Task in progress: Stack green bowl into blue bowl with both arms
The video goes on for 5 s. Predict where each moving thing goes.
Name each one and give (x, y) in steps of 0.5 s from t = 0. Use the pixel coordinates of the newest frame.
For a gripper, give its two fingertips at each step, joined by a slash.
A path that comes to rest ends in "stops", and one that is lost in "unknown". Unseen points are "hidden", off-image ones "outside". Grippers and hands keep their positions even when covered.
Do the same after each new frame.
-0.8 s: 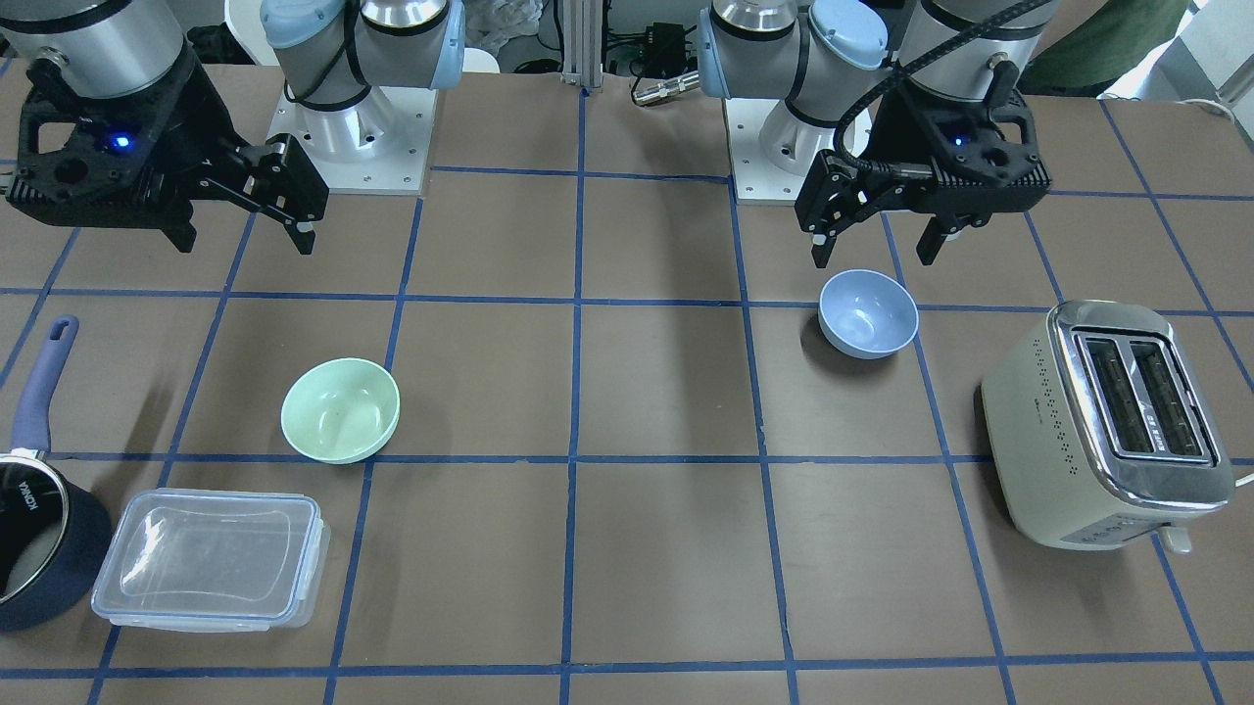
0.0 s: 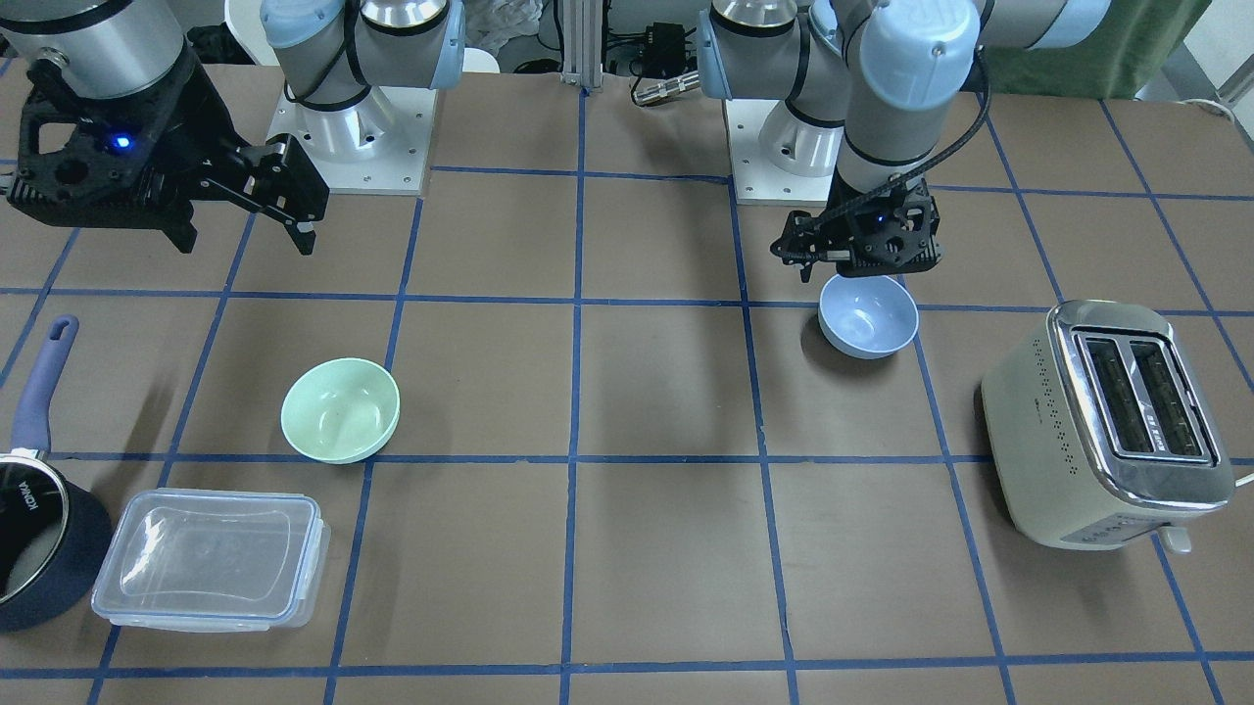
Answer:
green bowl: (341, 409) (341, 409) (341, 409) (341, 409) (341, 409) (343, 407) (346, 404) (395, 411) (469, 424) (521, 431) (563, 437)
blue bowl: (868, 313) (865, 319) (862, 325) (839, 341) (753, 392) (687, 421) (625, 446) (602, 456) stops
robot's left gripper: (886, 269)/(808, 276) (849, 301)/(786, 307) (831, 316)/(794, 318) (801, 335)/(797, 335) (708, 386)/(705, 386) (601, 441)/(597, 441) (558, 462)/(554, 463) (552, 460)/(532, 466) (700, 393)/(625, 401) (892, 330)/(800, 326) (909, 318)/(818, 319)
robot's right gripper: (307, 247)/(197, 245) (310, 251)/(202, 250) (310, 252)/(202, 251) (304, 297)/(210, 293) (318, 358)/(241, 354) (333, 386)/(275, 382) (308, 395)/(304, 395) (301, 418)/(297, 418) (402, 424)/(398, 424) (542, 433)/(538, 432) (564, 442)/(561, 442)

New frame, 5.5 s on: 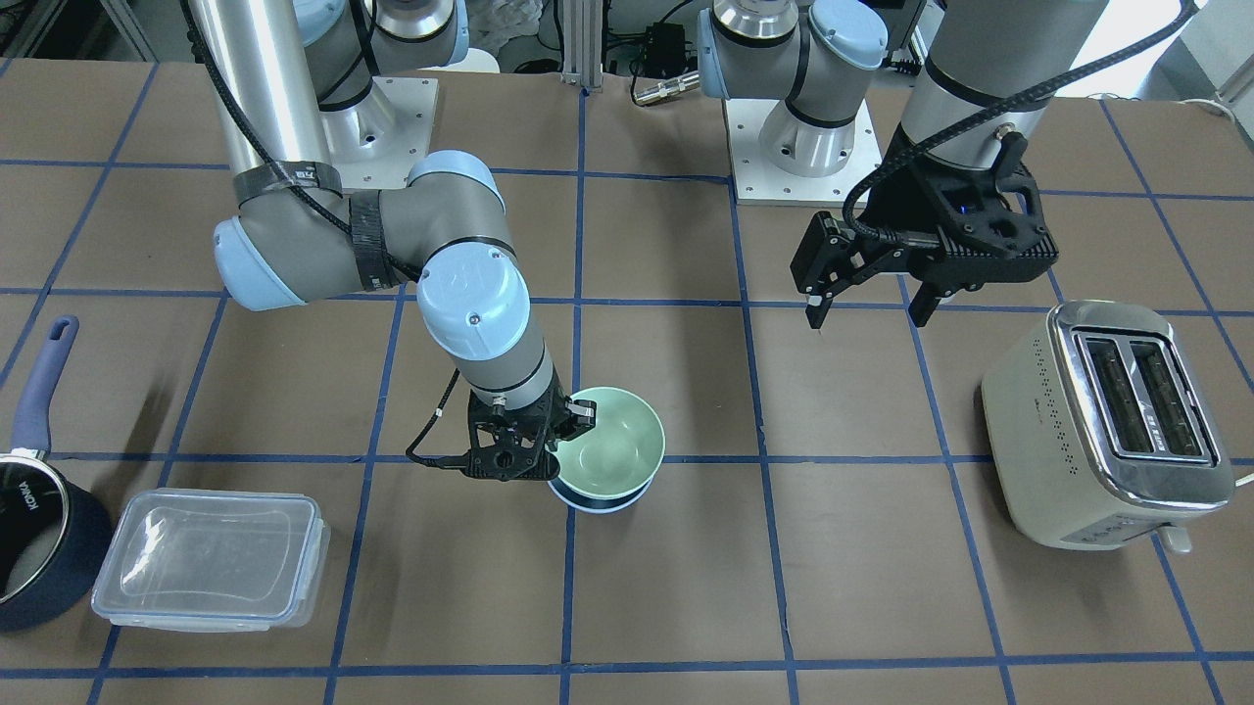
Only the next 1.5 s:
robot's right gripper: (552, 442)/(548, 442) (551, 446)/(524, 445) (485, 397)/(400, 391) (333, 308)/(229, 305)

